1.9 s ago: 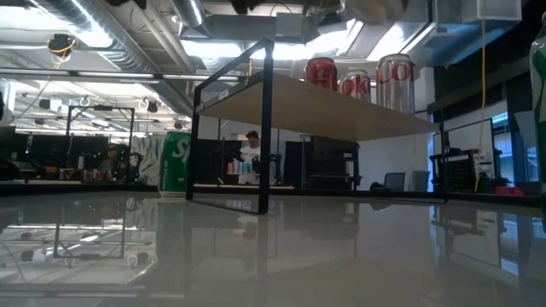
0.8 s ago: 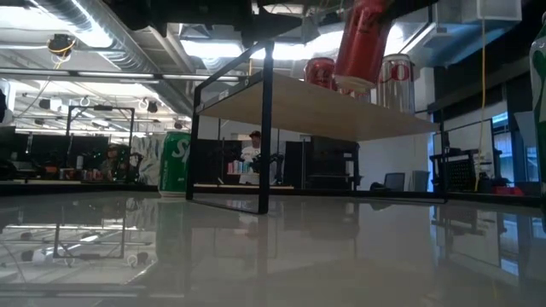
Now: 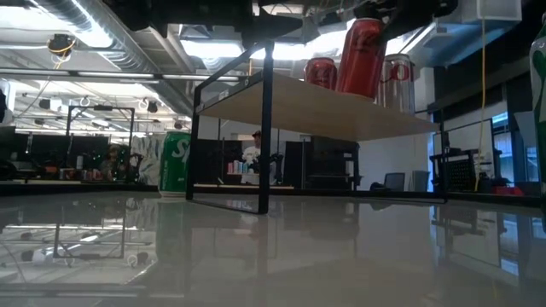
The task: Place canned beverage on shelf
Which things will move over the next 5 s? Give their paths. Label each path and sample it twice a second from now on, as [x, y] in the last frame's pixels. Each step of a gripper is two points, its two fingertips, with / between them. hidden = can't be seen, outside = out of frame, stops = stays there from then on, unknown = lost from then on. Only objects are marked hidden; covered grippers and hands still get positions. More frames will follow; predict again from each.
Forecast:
red Coke Zero can with black lettering: [362, 59] [365, 65] [367, 69] stops
robot's left gripper: [302, 23]/outside [301, 27]/outside [301, 28]/outside [301, 28]/outside [301, 28]/outside [301, 44]/[315, 15] [338, 67]/[362, 44] [334, 76]/[361, 57] [340, 82]/[369, 64] [352, 77]/[382, 59] [351, 78]/[381, 60]
robot's right gripper: [374, 40]/[351, 45] [380, 47]/[356, 51] [379, 50]/[356, 54] [379, 53]/[356, 56] [374, 53]/[352, 57] stops

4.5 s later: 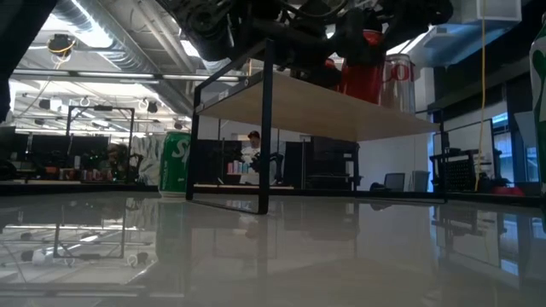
robot's left gripper: [352, 77]/[382, 59] [351, 78]/[381, 60] [352, 77]/[378, 62] [352, 78]/[377, 62] [350, 81]/[374, 64] [345, 84]/[370, 66] [344, 85]/[370, 66] [349, 83]/[373, 64] [347, 84]/[375, 61] stops
robot's right gripper: [373, 53]/[351, 56] [373, 53]/[351, 56] [373, 53]/[351, 56] [374, 56]/[349, 58] [369, 33]/[346, 36] [368, 19]/[347, 21] [370, 21]/[348, 23] [370, 21]/[348, 23] [370, 21]/[348, 23] [377, 18]/[355, 20] [390, 9]/[365, 14]

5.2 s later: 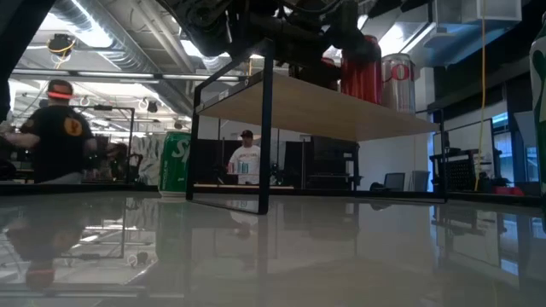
robot's left gripper: [349, 73]/[377, 53] [339, 64]/[366, 43] [320, 30]/[340, 10] outside [294, 19]/[317, 4] [260, 6]/outside outside outside outside outside outside
robot's right gripper: [400, 9]/[370, 16] [409, 0]/[379, 11] outside/[383, 12] stops

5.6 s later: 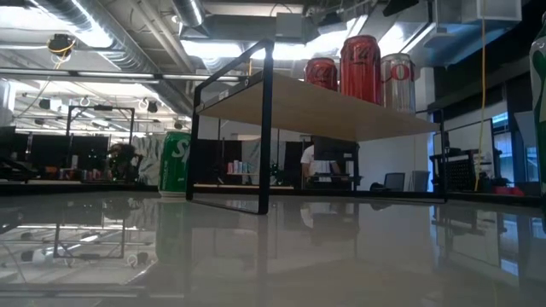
red Coca-Cola can with white lettering: hidden hidden hidden hidden hidden [41, 109] [141, 31] [249, 0] [255, 24] [253, 49] [237, 56]
robot's left gripper: outside outside outside outside outside [39, 110]/[30, 78] [147, 33]/outside outside [248, 24]/outside [249, 52]/[266, 28] [235, 62]/[252, 39]

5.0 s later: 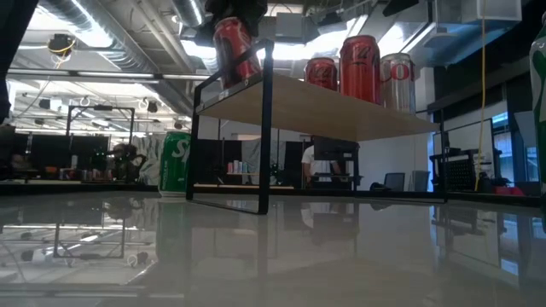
robot's left gripper: [235, 62]/[252, 39] [235, 60]/[253, 36] [241, 60]/[259, 35] [242, 59]/[260, 35] [242, 59]/[260, 35] [242, 59]/[260, 35] [241, 61]/[262, 33] [241, 61]/[262, 33] [243, 45]/[261, 19] [235, 6]/outside [207, 21]/[232, 15]

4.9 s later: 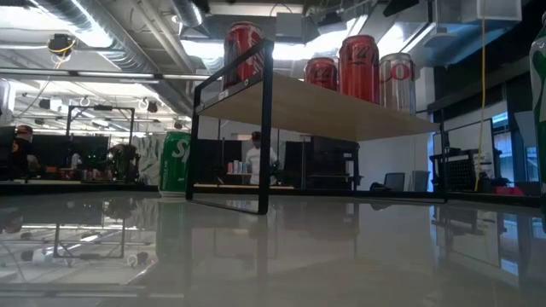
red Coca-Cola can with white lettering: [243, 60] [243, 60] [243, 60] [243, 60] [243, 60] [243, 60] [246, 60] [256, 61] [282, 62] [288, 69] [286, 71]
robot's left gripper: [211, 10]/[234, 2] [208, 46]/[236, 40] [213, 58]/[242, 55] [221, 65]/[249, 61] [223, 68]/[253, 63] [227, 69]/[257, 63] [231, 69]/[261, 63] [243, 69]/[267, 62] [272, 72]/[288, 63] [282, 77]/[291, 69] [283, 80]/[288, 70]

